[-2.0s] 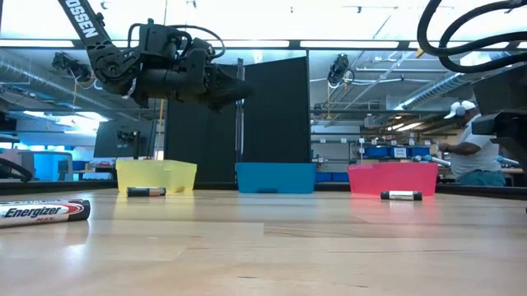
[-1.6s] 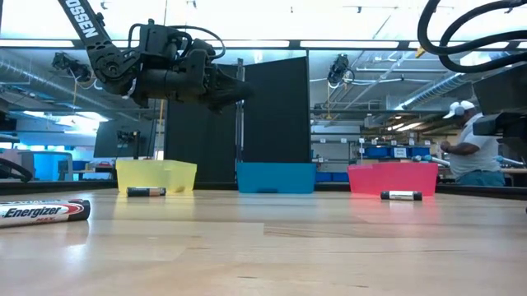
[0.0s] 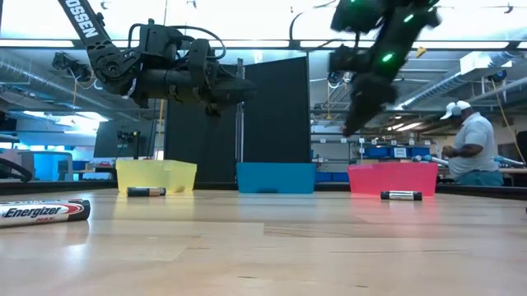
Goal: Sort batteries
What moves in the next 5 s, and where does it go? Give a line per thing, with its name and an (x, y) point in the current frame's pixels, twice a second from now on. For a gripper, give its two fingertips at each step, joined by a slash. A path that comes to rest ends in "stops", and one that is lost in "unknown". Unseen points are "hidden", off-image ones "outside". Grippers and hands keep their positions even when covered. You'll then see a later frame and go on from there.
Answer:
red and black battery: (347, 132) (307, 151) hidden hidden hidden hidden hidden hidden hidden hidden hidden
robot's left gripper: (255, 93)/(255, 86) (251, 94)/(251, 91) (249, 96)/(249, 93) (249, 96)/(249, 93) (249, 97)/(249, 94) (249, 96)/(249, 93) (249, 96)/(249, 93) (249, 97)/(249, 94) (249, 92)/(248, 90) (237, 117)/(236, 116) (146, 177)/(146, 176)
robot's right gripper: (345, 137)/(345, 132) (288, 146)/(291, 142) (285, 170)/(287, 168) (289, 183)/(291, 181) (289, 183)/(291, 180) (286, 147)/(286, 146) (303, 149)/(303, 149) (352, 149)/(353, 150) (368, 151)/(370, 154) (361, 153)/(361, 154) (364, 170)/(364, 170)

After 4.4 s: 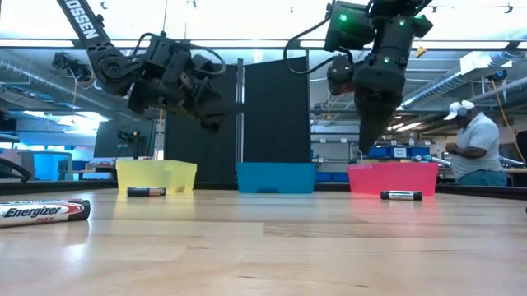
black and copper battery: (147, 192) (146, 192) (146, 192) (147, 191) (153, 187) (158, 171) (162, 156) hidden hidden hidden hidden
robot's left gripper: (243, 107)/(242, 106) (166, 164)/(166, 164) (135, 184)/(133, 185) (133, 194)/(133, 196) (143, 192)/(143, 193) (175, 150)/(176, 150) (157, 168)/(159, 168) (160, 181)/(163, 181) (160, 180)/(164, 180) (166, 161)/(173, 161) (211, 116)/(214, 113)
robot's right gripper: (363, 150)/(364, 152) (366, 169)/(366, 169) (360, 168)/(360, 169) (359, 168)/(359, 168) (357, 167)/(357, 168) (360, 167)/(359, 167) (360, 166)/(360, 166) (360, 166)/(360, 166) (357, 165)/(357, 165) (368, 160)/(368, 160) (388, 176)/(389, 176)

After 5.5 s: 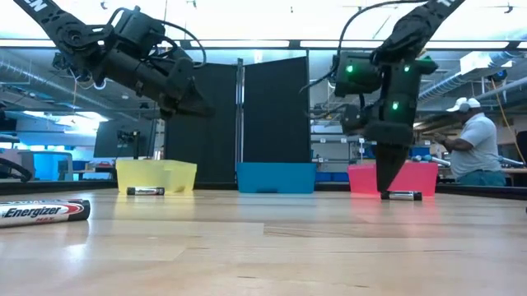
silver Energizer battery: (401, 196) (403, 196) (374, 178) (370, 162) (366, 149) hidden hidden hidden hidden hidden hidden
robot's left gripper: (214, 115)/(217, 112) (214, 115)/(217, 112) (213, 116)/(216, 112) (214, 115)/(217, 112) (218, 108)/(220, 105) (218, 108)/(220, 105) (218, 108)/(220, 105) (218, 110)/(220, 106) (181, 110)/(181, 109) (94, 118)/(94, 117) (49, 188)/(46, 179)
robot's right gripper: (382, 192)/(384, 191) (382, 201)/(383, 200) (357, 180)/(358, 181) (331, 137)/(332, 138) (362, 154)/(365, 154) (377, 176)/(380, 176) (375, 180)/(381, 180) (373, 167)/(376, 167) (357, 146)/(358, 146) (335, 140)/(336, 140) (335, 138)/(335, 139)

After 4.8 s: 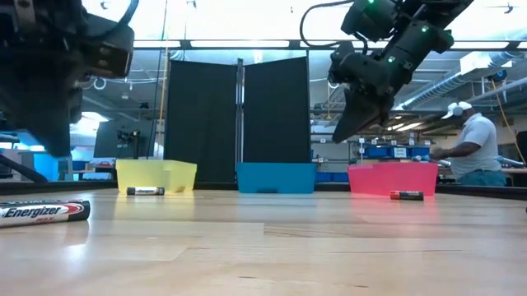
red and black battery: (40, 207) (41, 207) (43, 207) (95, 185) (166, 153) hidden hidden hidden hidden hidden hidden
robot's left gripper: (64, 152)/(63, 147) (41, 212)/(39, 202) (49, 216)/(46, 213) (76, 201)/(75, 202) (210, 148)/(210, 148) (254, 133)/(255, 133) (266, 168)/(267, 168) (261, 180)/(262, 180) (252, 182)/(254, 182) (254, 157)/(256, 157) (253, 136)/(253, 136)
robot's right gripper: (335, 141)/(335, 141) (335, 136)/(335, 136) (334, 135)/(334, 136) (333, 135)/(333, 135) (334, 138)/(334, 138) (333, 142)/(333, 142) (333, 145)/(334, 145) (333, 145)/(334, 145) (330, 143)/(331, 143) (330, 143)/(330, 143) (331, 157)/(331, 157)

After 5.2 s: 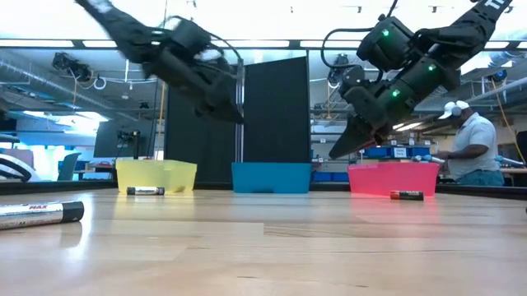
robot's left gripper: (243, 122)/(243, 122) (224, 109)/(224, 109) (226, 110)/(226, 110) (227, 107)/(227, 107) (226, 108)/(226, 108) (226, 109)/(226, 109) stops
robot's right gripper: (331, 157)/(331, 157) (334, 157)/(334, 157) (354, 145)/(355, 145) (463, 133)/(451, 150) outside/(492, 177) outside/(512, 192) outside/(520, 200) outside outside outside outside/(495, 196)

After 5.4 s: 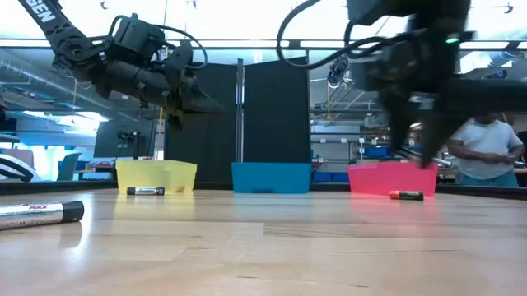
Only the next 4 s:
black battery: (409, 155) (309, 79) (272, 44) (267, 40) stops
robot's left gripper: (224, 111)/(224, 111) (227, 80)/(226, 79) (243, 47)/(240, 32) (264, 55)/(262, 38) (272, 46)/(268, 29) (274, 47)/(270, 30) (279, 39)/(277, 30) (276, 34)/(271, 21) (275, 34)/(273, 28)
robot's right gripper: (425, 167)/(400, 155) (303, 85)/(301, 75) (267, 46)/(268, 37) stops

